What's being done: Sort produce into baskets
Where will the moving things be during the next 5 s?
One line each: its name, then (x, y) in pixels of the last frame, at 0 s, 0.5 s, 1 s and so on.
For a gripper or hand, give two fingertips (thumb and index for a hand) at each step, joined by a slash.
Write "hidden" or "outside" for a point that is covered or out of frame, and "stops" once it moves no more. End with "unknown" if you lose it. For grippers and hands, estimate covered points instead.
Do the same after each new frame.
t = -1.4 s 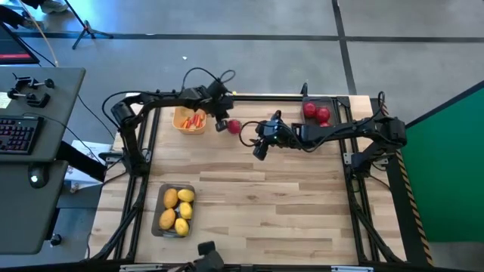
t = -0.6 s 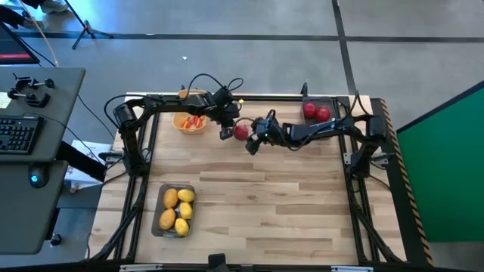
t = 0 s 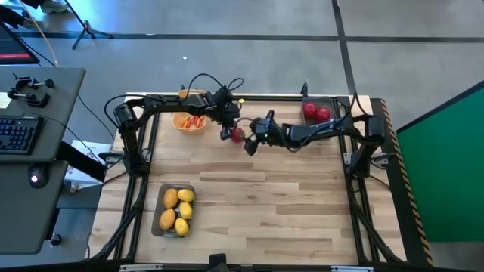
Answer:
red tomato: (237, 135) (236, 135) (235, 135) (235, 135) (235, 134) (243, 134) (243, 134) (243, 134) (247, 131) hidden hidden
robot's left gripper: (237, 127)/(237, 127) (236, 125)/(236, 125) (236, 125)/(236, 125) (236, 125)/(236, 125) (236, 115)/(236, 115) (234, 114)/(234, 114) (233, 129)/(233, 129) (234, 130)/(234, 130) (234, 129)/(234, 129) (235, 122)/(235, 122) (231, 120)/(231, 120)
robot's right gripper: (242, 137)/(250, 127) (237, 137)/(244, 127) (236, 133)/(241, 125) (237, 132)/(238, 130) (238, 131)/(238, 131) (250, 125)/(250, 125) (242, 140)/(247, 131) (238, 137)/(247, 125) (240, 137)/(246, 127) (272, 120)/(281, 113) (308, 121)/(319, 119)

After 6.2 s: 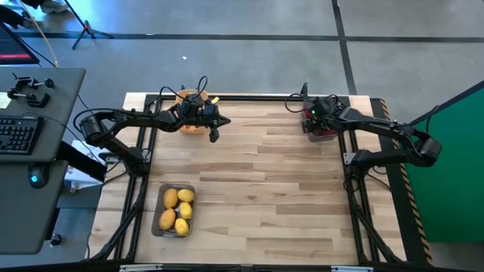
robot's left gripper: (231, 122)/(231, 122) (230, 122)/(230, 123) (230, 122)/(230, 122) (231, 120)/(231, 120) (230, 116)/(230, 116) (234, 119)/(234, 119) (235, 122)/(235, 122) (232, 123)/(232, 123) (233, 125)/(233, 125) (219, 131)/(219, 131) (205, 135)/(205, 135)
robot's right gripper: (310, 124)/(324, 122) (310, 126)/(324, 123) (309, 124)/(323, 119) (301, 110)/(302, 110) (303, 101)/(303, 101) (275, 111)/(275, 111) (279, 123)/(279, 123) (294, 129)/(294, 129) (301, 130)/(301, 130) (305, 130)/(305, 130) (309, 132)/(309, 132)

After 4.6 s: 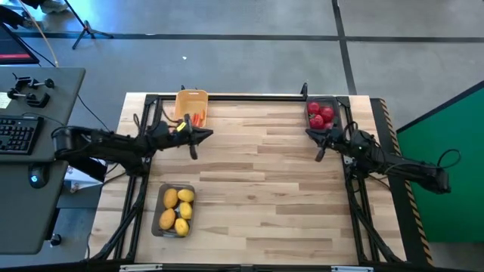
human hand: outside outside outside outside outside outside outside outside (45, 198)/(27, 176) (45, 192)/(32, 171) (45, 185)/(37, 166)
robot's left gripper: (215, 132)/(215, 132) (204, 136)/(204, 136) (199, 139)/(199, 139) (189, 136)/(189, 136) (191, 138)/(191, 138) (193, 141)/(193, 141) stops

